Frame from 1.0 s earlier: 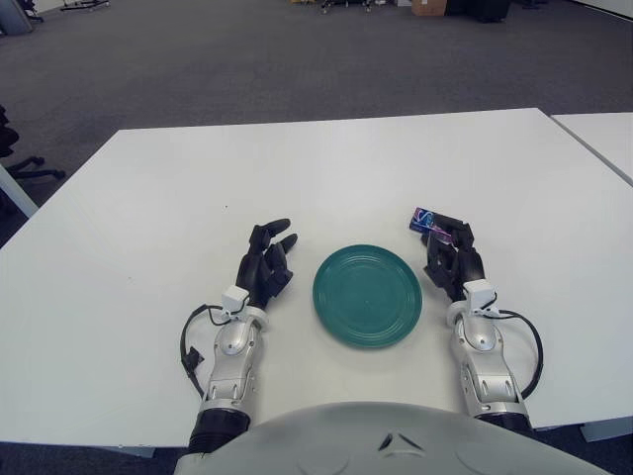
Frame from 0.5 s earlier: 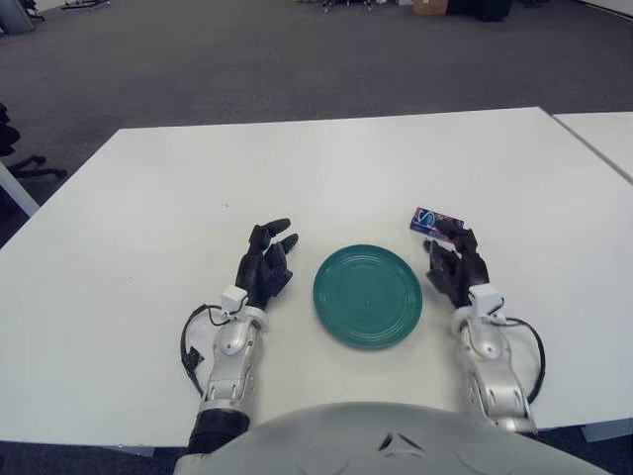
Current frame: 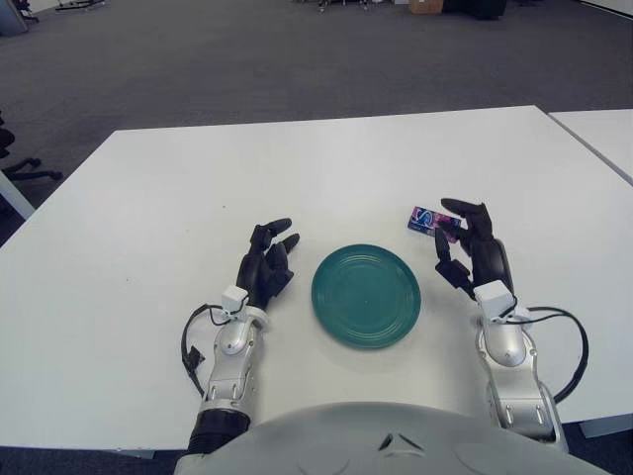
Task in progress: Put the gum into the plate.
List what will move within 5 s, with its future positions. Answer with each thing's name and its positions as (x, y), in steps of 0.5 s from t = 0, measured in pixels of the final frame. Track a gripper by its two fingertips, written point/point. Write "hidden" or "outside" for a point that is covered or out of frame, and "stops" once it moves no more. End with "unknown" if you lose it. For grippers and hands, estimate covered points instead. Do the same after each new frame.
blue and pink gum pack: (435, 225) (435, 225) (435, 224) (433, 220) (432, 220) (437, 222) (444, 227) (452, 232) (448, 232) (438, 227) (412, 205)
left gripper: (279, 244)/(291, 222) (284, 244)/(294, 222) (287, 244)/(297, 222) stops
right gripper: (438, 229)/(441, 201) (433, 209)/(443, 177) (422, 222)/(430, 191) (415, 230)/(424, 200) (414, 231)/(421, 200) (418, 234)/(424, 202) (425, 238)/(430, 205) (432, 242)/(437, 208) (428, 244)/(432, 210) (420, 241)/(418, 206) (398, 226)/(388, 187)

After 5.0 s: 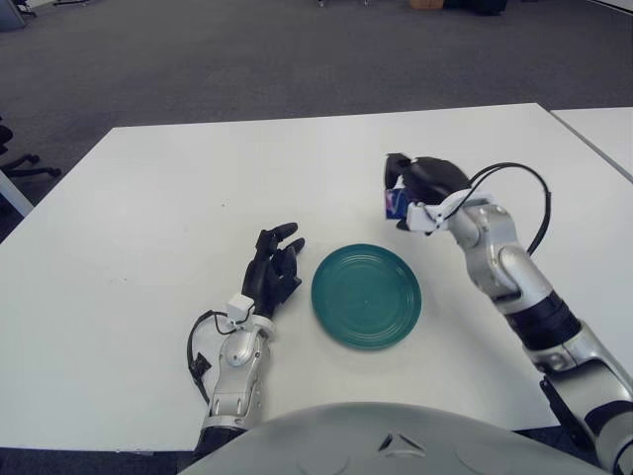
blue and pink gum pack: (412, 205) (382, 240) (358, 269) (360, 272) (358, 276) stops
left gripper: (290, 246)/(297, 226) (288, 246)/(295, 225) (286, 245)/(293, 224) (284, 245)/(292, 224) (282, 244)/(290, 220) (281, 243)/(288, 214) (282, 242)/(289, 210) (282, 244)/(291, 213) (281, 245)/(293, 216) (278, 248)/(292, 219) (274, 250)/(288, 223)
right gripper: (398, 226)/(388, 187) (378, 259)/(358, 225) (363, 286)/(334, 256) (367, 284)/(335, 260) (358, 282)/(329, 250) (351, 276)/(324, 224) (357, 263)/(337, 206) (393, 249)/(382, 206) (430, 235)/(428, 207) (452, 228)/(456, 208) (450, 230)/(457, 211)

